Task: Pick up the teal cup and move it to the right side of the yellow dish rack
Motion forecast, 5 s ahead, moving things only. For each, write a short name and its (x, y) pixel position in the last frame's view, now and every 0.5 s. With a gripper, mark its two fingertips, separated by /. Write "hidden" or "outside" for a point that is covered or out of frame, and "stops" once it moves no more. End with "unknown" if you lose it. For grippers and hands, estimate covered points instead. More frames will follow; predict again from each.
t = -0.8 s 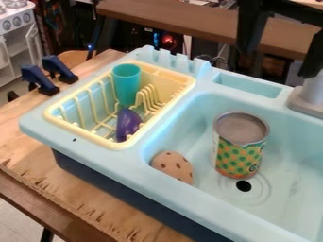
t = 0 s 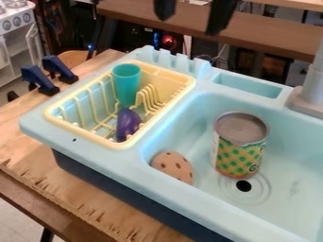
teal cup: (127, 85) (127, 85) (127, 85) (127, 85) (127, 85) (127, 85) (127, 85) (127, 85) (127, 85) (125, 86) (134, 70)
black robot gripper: (164, 20)/(214, 34) (117, 14)/(161, 28) (68, 31)/(105, 46) (88, 41)/(125, 53) (97, 49)/(133, 59) (109, 56)/(142, 65) (127, 70)/(156, 79) (125, 75)/(155, 85) (125, 78)/(149, 88) (127, 78)/(138, 85) (138, 62)/(144, 68)

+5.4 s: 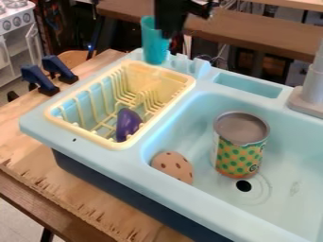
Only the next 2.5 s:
teal cup: (155, 40) (161, 72) (164, 77) (166, 81) (164, 87) (161, 93)
black robot gripper: (161, 32)/(167, 38) (166, 64)/(172, 70) (168, 69)/(174, 75) (171, 74)/(177, 79) (164, 79)/(175, 84) (157, 82)/(173, 88)

